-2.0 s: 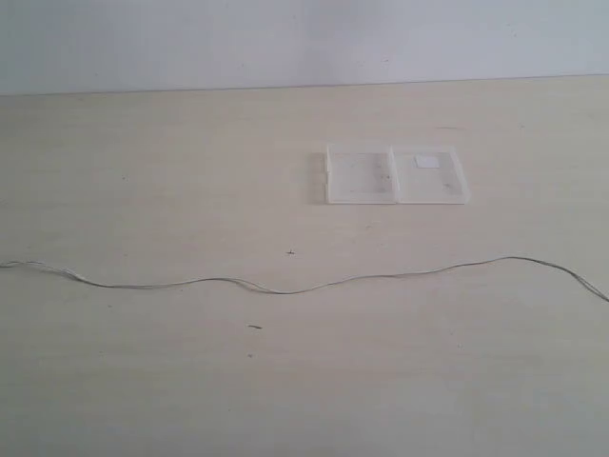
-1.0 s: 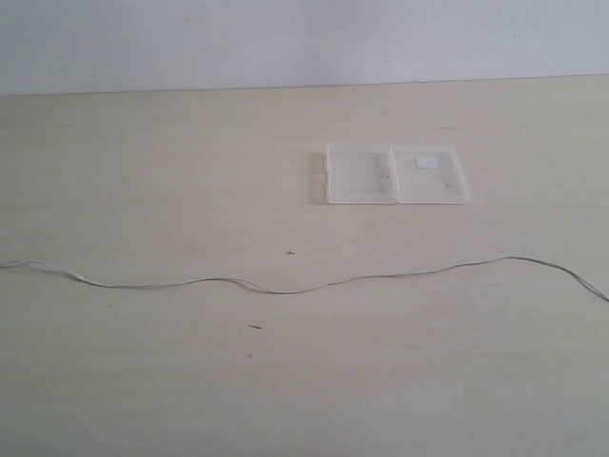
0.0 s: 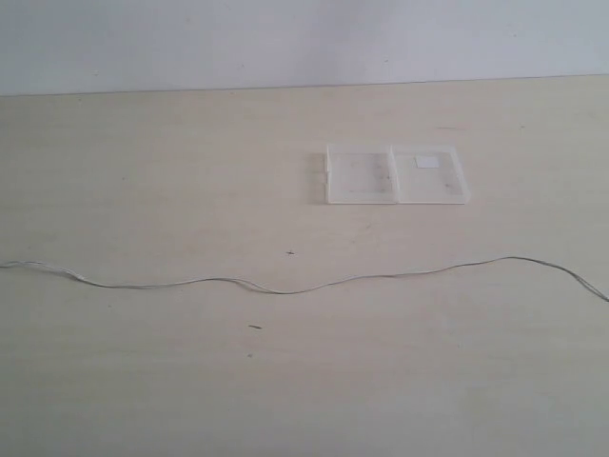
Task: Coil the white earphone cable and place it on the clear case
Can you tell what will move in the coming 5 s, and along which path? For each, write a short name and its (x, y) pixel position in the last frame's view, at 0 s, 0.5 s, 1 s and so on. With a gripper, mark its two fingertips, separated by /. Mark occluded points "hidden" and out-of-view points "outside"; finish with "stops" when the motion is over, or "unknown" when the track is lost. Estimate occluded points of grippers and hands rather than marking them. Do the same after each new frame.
robot's right gripper: outside outside outside (521, 83)/(521, 82) (390, 244)/(391, 235) (384, 314)/(379, 281) (373, 341)/(369, 308) (328, 365)/(325, 330) (326, 367)/(324, 332) (291, 370)/(296, 336) (283, 371)/(291, 339)

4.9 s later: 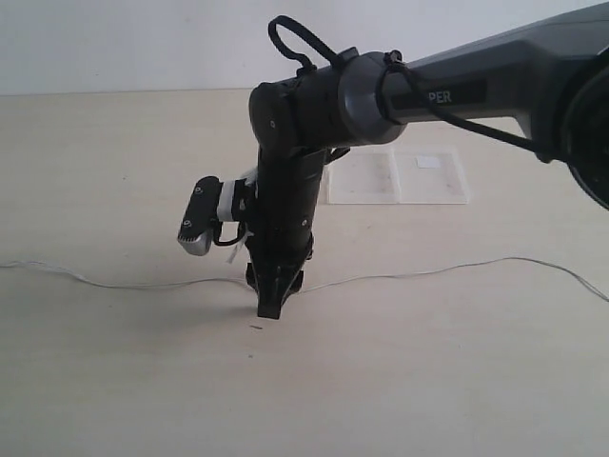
white earphone cable: (306, 279) (306, 279) (305, 273) (296, 249) (276, 200) (247, 166) (276, 153) (323, 143) (374, 142) (295, 150) (254, 153)
robot's right gripper: (280, 368)/(288, 335) (281, 368)/(291, 340) (281, 354)/(290, 338) (304, 315)/(304, 314) (241, 183)/(242, 183) (284, 49)/(285, 48) outside outside outside stops

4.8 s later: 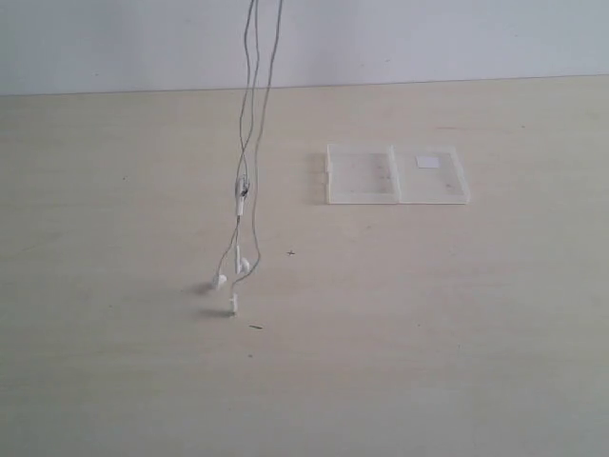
white earphone cable: (248, 154) (262, 151) (276, 149) (246, 152) (254, 156) (268, 158) (261, 158) (273, 161) (276, 163) (281, 164) (287, 164)
robot's left gripper: outside outside outside outside (27, 35)/(73, 44) (73, 35)/(122, 48) (105, 52)/(159, 64) (166, 38)/(236, 36) (221, 89)/(286, 87) (260, 67)/(328, 65) (274, 86)/(340, 85)

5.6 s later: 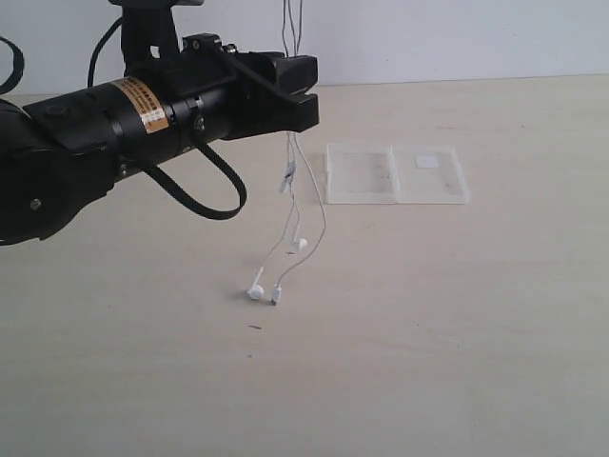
white earphone cable: (294, 164) (276, 156) (258, 149) (239, 145) (254, 129) (266, 117) (264, 120) (249, 124) (243, 119) (240, 117) (244, 114)
robot's left gripper: (283, 75)/(322, 76) (298, 75)/(305, 75) (284, 48)/(286, 49) (246, 18)/(248, 19) (241, 57)/(243, 58) (229, 21)/(231, 22) outside outside outside outside outside
robot's right gripper: outside outside outside outside outside (480, 126)/(481, 126) (381, 236)/(382, 236) (311, 271)/(312, 271) (291, 251)/(291, 250) (285, 262)/(286, 262) (281, 265)/(291, 259)

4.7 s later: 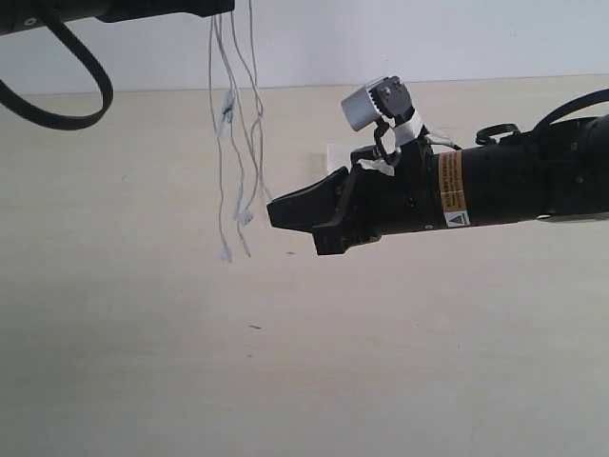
white earphone cable: (238, 119) (248, 110) (248, 115) (247, 119) (251, 123) (249, 120) (251, 118) (251, 115) stops
robot's right gripper: (285, 262)/(287, 261) (278, 278)/(295, 267) (303, 283)/(333, 261) (328, 236)/(372, 210) (295, 200)/(340, 173) (272, 193)/(323, 156) (249, 197)/(292, 172) (226, 191)/(285, 148) (216, 209)/(282, 163) (210, 195)/(277, 158) (206, 191)/(273, 158)

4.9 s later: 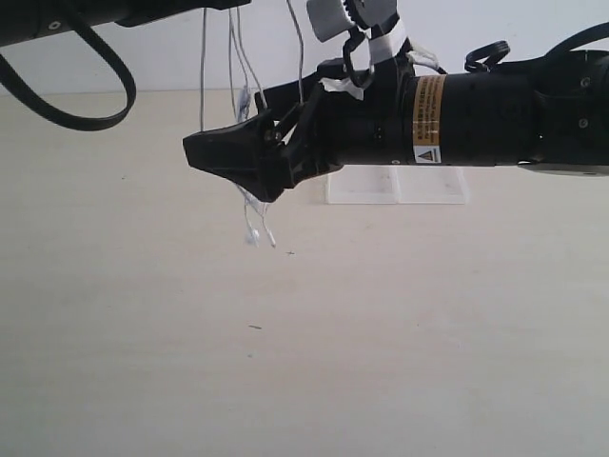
white earphone cable: (249, 112) (252, 114) (250, 118) (248, 122) (244, 127) (247, 128) (259, 144) (275, 143) (291, 141) (301, 150) (301, 154)
robot's left gripper: outside outside outside outside outside outside outside (214, 26)/(216, 26) (218, 76)/(220, 76) (218, 121)/(220, 122) (229, 133)/(231, 133)
robot's right gripper: (207, 193)/(274, 157) (196, 187)/(262, 156) (189, 194)/(252, 156) (208, 177)/(242, 159) (221, 180)/(232, 173) (229, 183)/(231, 182) (244, 219)/(246, 218) (285, 183)/(287, 181) stops

